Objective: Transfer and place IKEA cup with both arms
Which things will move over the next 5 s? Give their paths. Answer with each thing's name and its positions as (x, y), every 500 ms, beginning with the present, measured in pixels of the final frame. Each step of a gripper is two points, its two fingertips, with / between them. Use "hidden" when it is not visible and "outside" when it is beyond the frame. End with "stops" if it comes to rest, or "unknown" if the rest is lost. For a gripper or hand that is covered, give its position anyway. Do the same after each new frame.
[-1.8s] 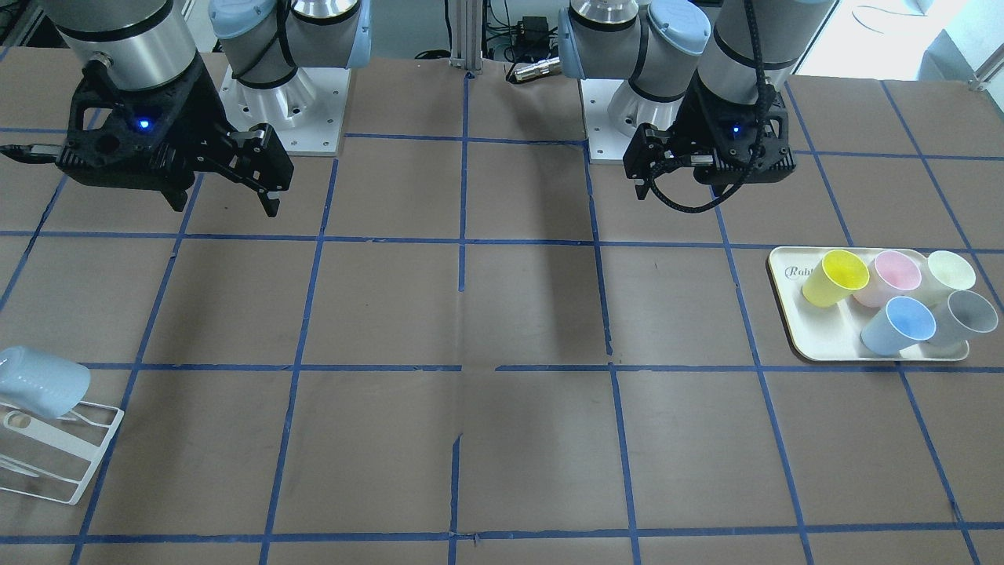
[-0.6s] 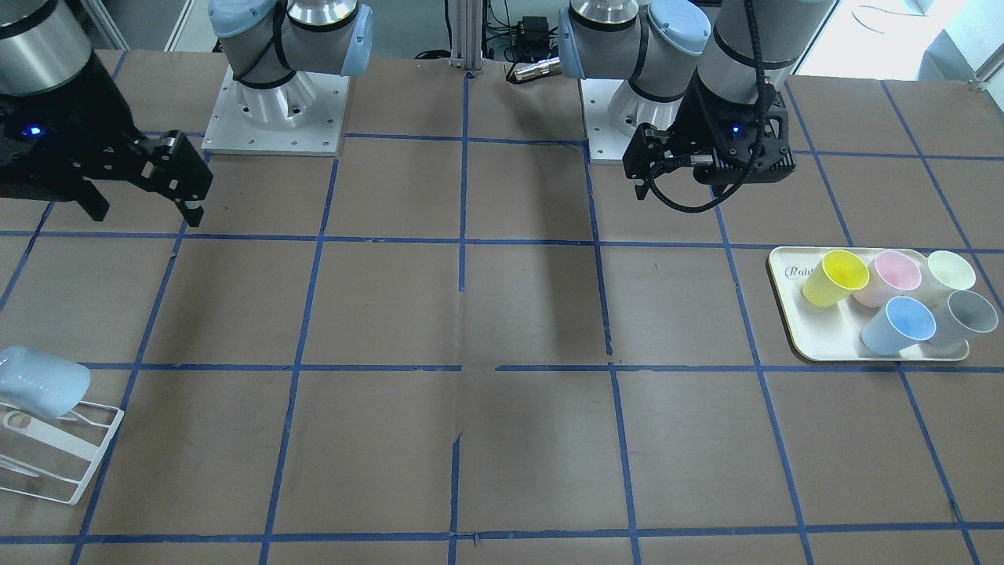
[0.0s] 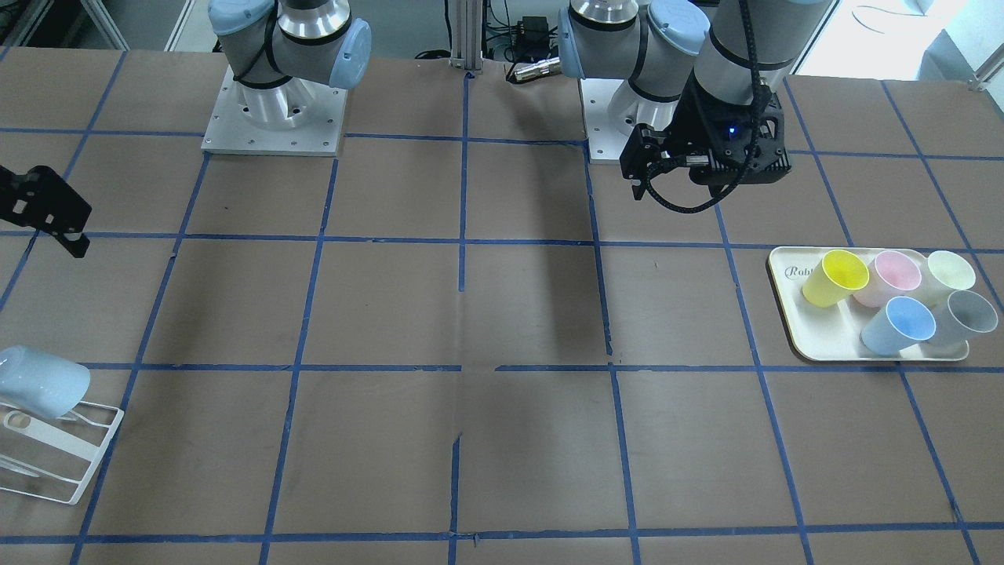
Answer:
light blue cup: (41, 381) (41, 381) (41, 381) (42, 381) (44, 381) (47, 383) (38, 372) (23, 357) (47, 327) (109, 282) (171, 236)
robot's left gripper: (709, 193)/(640, 195) (708, 193)/(640, 195) (708, 192)/(639, 195) (709, 192)/(640, 195) (712, 191)/(643, 193) (714, 189)/(646, 192) (715, 187)/(646, 190) (715, 186)/(645, 189) (714, 194)/(645, 196) (716, 203)/(646, 206) (688, 211)/(620, 205)
robot's right gripper: (86, 250)/outside (40, 318)/outside (37, 355)/outside (59, 364)/outside (63, 365)/outside (62, 367)/(1, 378) (54, 367)/(2, 377) (40, 353)/outside outside (28, 239)/outside (156, 203)/(129, 246)

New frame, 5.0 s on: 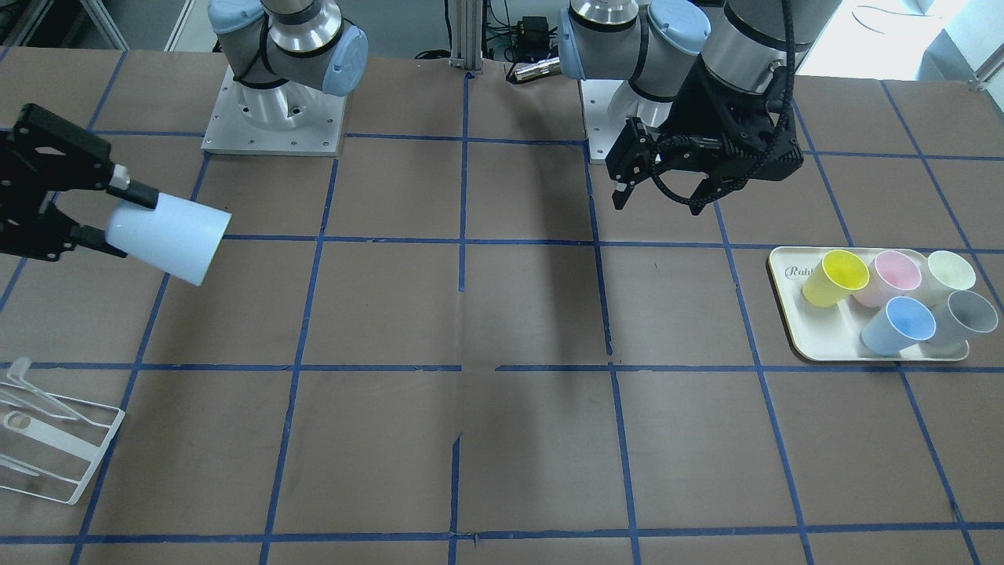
light blue cup: (169, 237) (284, 196) (368, 164) (395, 146) (421, 129) (431, 117) (429, 111) (428, 110) (428, 110) (428, 115) (428, 120)
robot's left gripper: (689, 211)/(620, 205) (623, 202)/(565, 177) (589, 174)/(558, 132) (532, 127)/(512, 66) (471, 92)/(448, 19) (469, 108)/(448, 35) (478, 118)/(459, 47) (456, 122)/(433, 54) (429, 114)/(410, 69) (422, 108)/(409, 80) (420, 105)/(409, 82)
robot's right gripper: (154, 204)/(127, 246) (290, 151)/(276, 210) (353, 125)/(346, 189) (392, 107)/(386, 175) (411, 95)/(405, 164) (411, 75)/(405, 146) (408, 72)/(402, 144) (409, 72)/(403, 144) (408, 72)/(402, 144) (407, 72)/(401, 144) (403, 60)/(396, 149)

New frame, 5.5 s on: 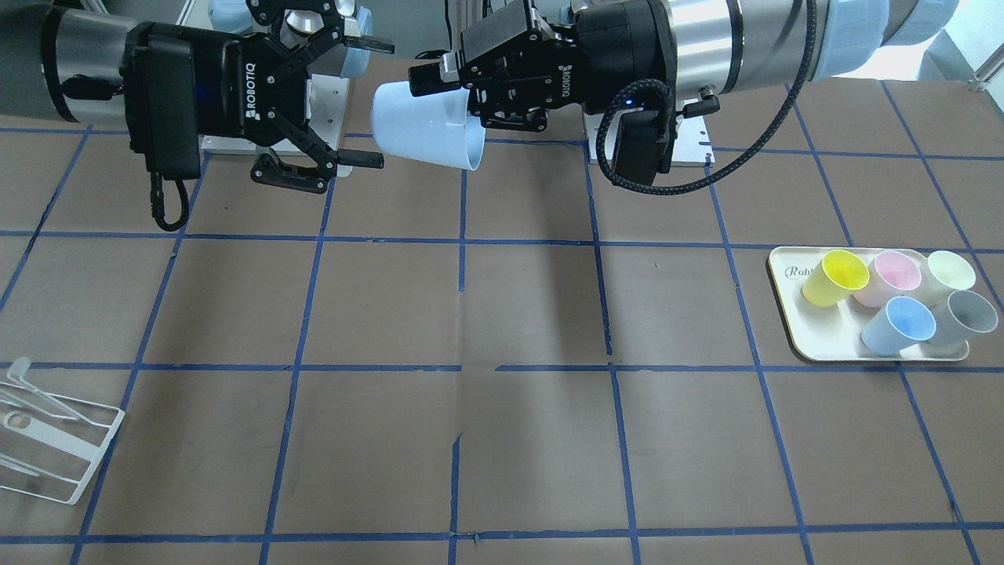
light blue cup: (428, 126) (459, 166) (489, 206) (536, 240) (636, 255) (737, 270) (804, 285) (829, 302) (854, 318) (848, 317) (841, 315)
robot's left gripper: (420, 102)/(411, 81) (421, 98)/(420, 96) (455, 158)/(454, 156) (519, 245)/(518, 245) (619, 270)/(617, 270) (734, 269)/(732, 269) (796, 289)/(794, 289) (819, 310)/(817, 310) (834, 317)/(833, 316) (830, 317)/(828, 316) (846, 313)/(812, 311)
robot's right gripper: (393, 53)/(384, 156) (351, 75)/(341, 170) (317, 121)/(293, 195) (272, 182)/(214, 218) (272, 226)/(192, 229) (280, 268)/(195, 261) (288, 251)/(205, 244) (290, 249)/(210, 236) stops

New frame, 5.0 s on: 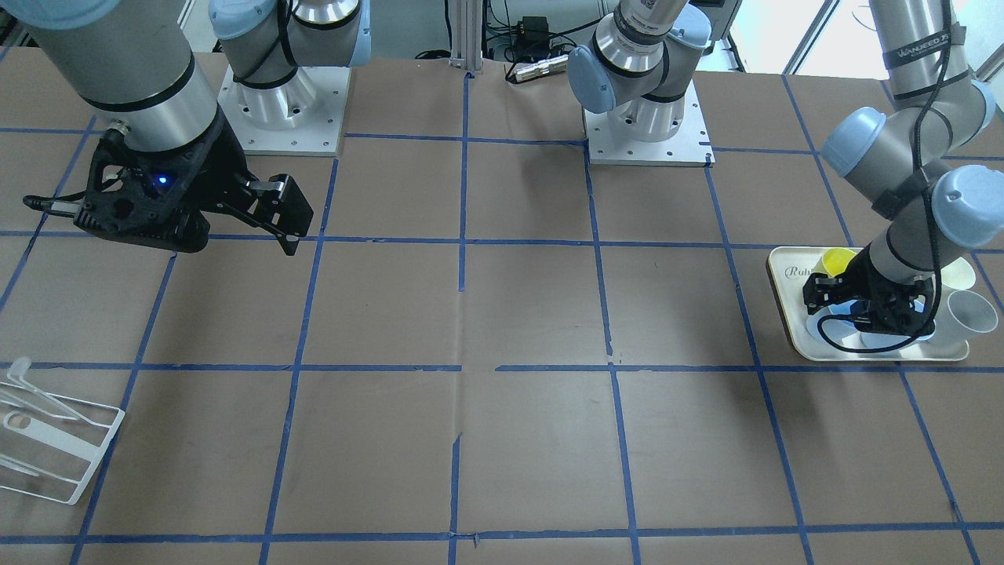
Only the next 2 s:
robot's left gripper: (846, 313)/(812, 311) (874, 305)/(814, 299) (841, 276)/(774, 268) (758, 214)/(685, 205) (713, 176)/(641, 167)

